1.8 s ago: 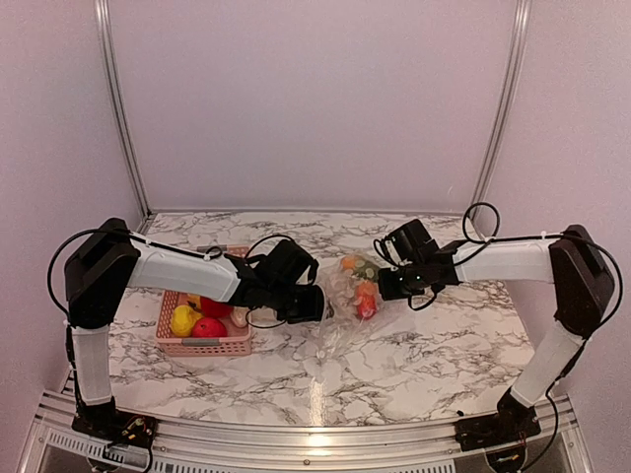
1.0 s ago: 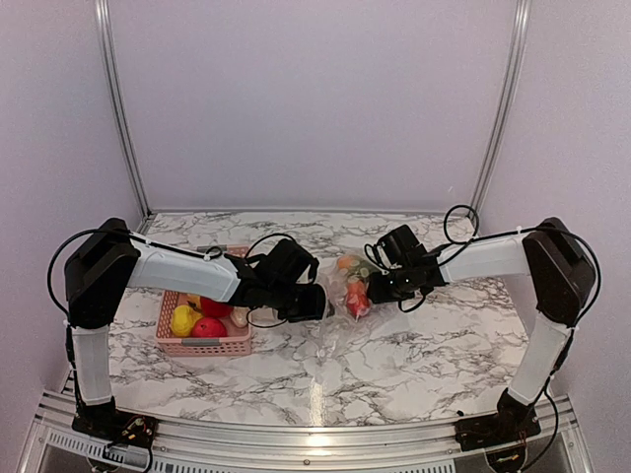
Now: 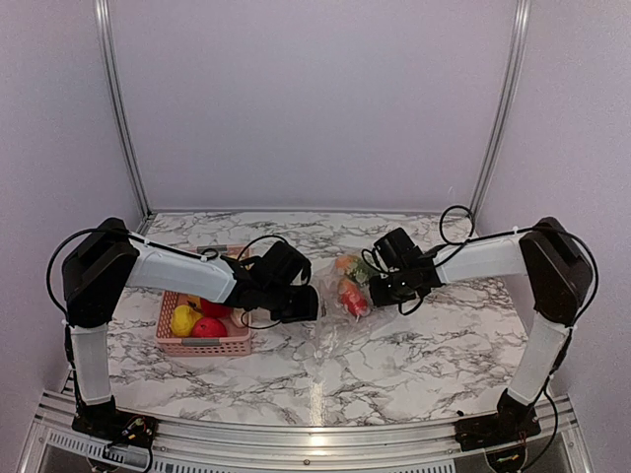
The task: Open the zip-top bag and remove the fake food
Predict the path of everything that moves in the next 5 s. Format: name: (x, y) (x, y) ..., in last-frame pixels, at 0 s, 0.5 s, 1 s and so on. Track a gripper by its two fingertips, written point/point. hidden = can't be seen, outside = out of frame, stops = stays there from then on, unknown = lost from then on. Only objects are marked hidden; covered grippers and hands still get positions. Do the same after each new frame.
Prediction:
red-orange fake mango: (352, 298) (352, 298) (344, 302) (341, 303) (342, 303) (342, 302) (341, 301) (340, 299) (336, 300) (332, 302) (329, 302)
robot's left gripper: (309, 314)/(324, 312) (308, 314)/(324, 312) (309, 315)/(325, 313) (308, 315)/(326, 313) (309, 315)/(327, 312) (309, 315)/(327, 313) (311, 314)/(330, 311) (313, 310)/(331, 307) (313, 307)/(332, 303) (318, 303)/(335, 301) (318, 309)/(335, 309)
robot's right gripper: (372, 298)/(381, 296) (356, 286)/(361, 285) (352, 298)/(361, 298) (350, 299)/(367, 297) (353, 284)/(366, 283) (347, 299)/(357, 298) (347, 298)/(350, 298) (351, 298)/(351, 298) (349, 307)/(349, 307) stops

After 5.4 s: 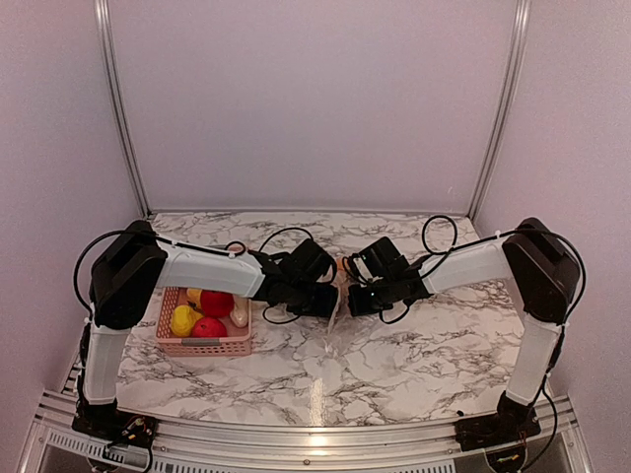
red-orange fake mango: (329, 302) (324, 306) (322, 306) (323, 306) (324, 306) (326, 306) (326, 306) (325, 306) (327, 306) (319, 309) (306, 313)
robot's left gripper: (318, 308)/(339, 310) (311, 317)/(329, 319) (312, 317)/(330, 319) (314, 315)/(332, 316) (320, 305)/(339, 305) (316, 307)/(341, 308) (319, 308)/(335, 308) (314, 311)/(328, 311) (317, 313)/(331, 312) (306, 316)/(320, 315) (294, 316)/(308, 316)
robot's right gripper: (349, 307)/(349, 307) (344, 291)/(350, 290) (334, 280)/(347, 279) (336, 280)/(341, 280) (335, 284)/(337, 284) (336, 288)/(339, 288) (340, 284)/(340, 284) (346, 283)/(346, 283) (350, 282)/(350, 282) stops

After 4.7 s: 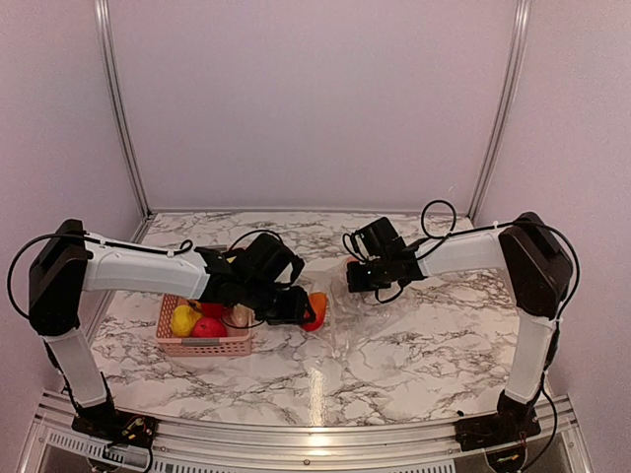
red-orange fake mango: (314, 311) (299, 314) (272, 314) (246, 306) (238, 306) (236, 313) stops
green and orange fake papaya: (365, 270) (366, 269) (367, 268) (367, 268) (369, 268) (369, 268) (369, 268) (369, 268) (371, 272) (366, 282) (354, 291)
robot's left gripper: (300, 318)/(314, 318) (286, 319)/(300, 318) (258, 324)/(272, 324) (231, 314)/(246, 312) (224, 319)/(241, 319) (218, 318)/(242, 318) (232, 298)/(256, 298) (272, 301)/(294, 301) (300, 307)/(316, 306) (300, 316)/(313, 315) (297, 322)/(310, 321)
robot's right gripper: (351, 281)/(351, 281) (345, 278)/(356, 277) (340, 270)/(357, 269) (339, 269)/(357, 268) (343, 255)/(361, 254) (352, 251)/(373, 251) (364, 259)/(385, 258) (363, 254)/(381, 252) (365, 257)/(372, 257) (369, 254)/(369, 254) (370, 243)/(370, 243)

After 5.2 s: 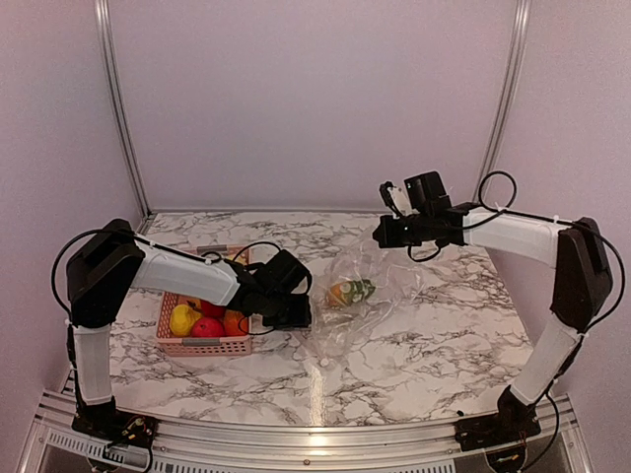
clear zip-top bag: (356, 299) (358, 298) (360, 302) (360, 304) (359, 306) (359, 308) (359, 311) (359, 311) (358, 311) stops
green and orange fake papaya: (350, 293) (337, 312) (338, 313) (338, 313) (338, 313) (337, 313) (329, 314) (325, 314) (321, 312) (313, 311) (294, 305)
robot's left gripper: (298, 322)/(311, 321) (298, 321)/(312, 320) (301, 314)/(318, 312) (309, 308)/(328, 307) (310, 312)/(331, 310) (313, 316)/(335, 313) (316, 312)/(340, 309) (314, 313)/(338, 311) (312, 312)/(334, 311) (303, 308)/(326, 307) (284, 304)/(306, 302)
robot's right gripper: (373, 237)/(373, 237) (378, 239)/(381, 239) (378, 252)/(397, 249) (387, 255)/(401, 253) (359, 290)/(363, 290) (349, 310)/(352, 309) (345, 318)/(353, 316) stops

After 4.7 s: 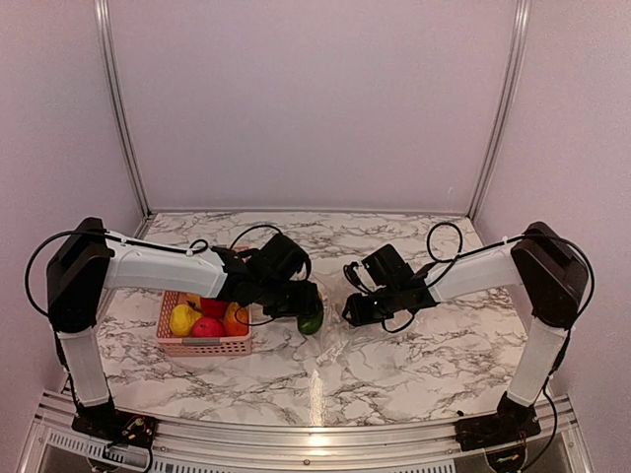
green and orange fake papaya: (311, 310) (285, 303) (234, 283) (201, 271) (200, 263) stops
robot's left gripper: (298, 309)/(320, 307) (271, 298)/(294, 296) (216, 278)/(239, 273) (182, 268)/(204, 260) (185, 259)/(206, 252) (183, 263)/(215, 252) (177, 255)/(212, 242) (188, 237)/(224, 226) (207, 225)/(242, 217) (203, 216)/(237, 207) (197, 212)/(232, 203)
robot's right gripper: (342, 318)/(352, 317) (343, 317)/(353, 316) (340, 310)/(353, 308) (337, 296)/(354, 293) (338, 287)/(356, 284) (338, 281)/(358, 278) (332, 279)/(364, 274) (333, 265)/(366, 261) (349, 225)/(382, 226) (359, 202)/(393, 205) (363, 200)/(397, 203)

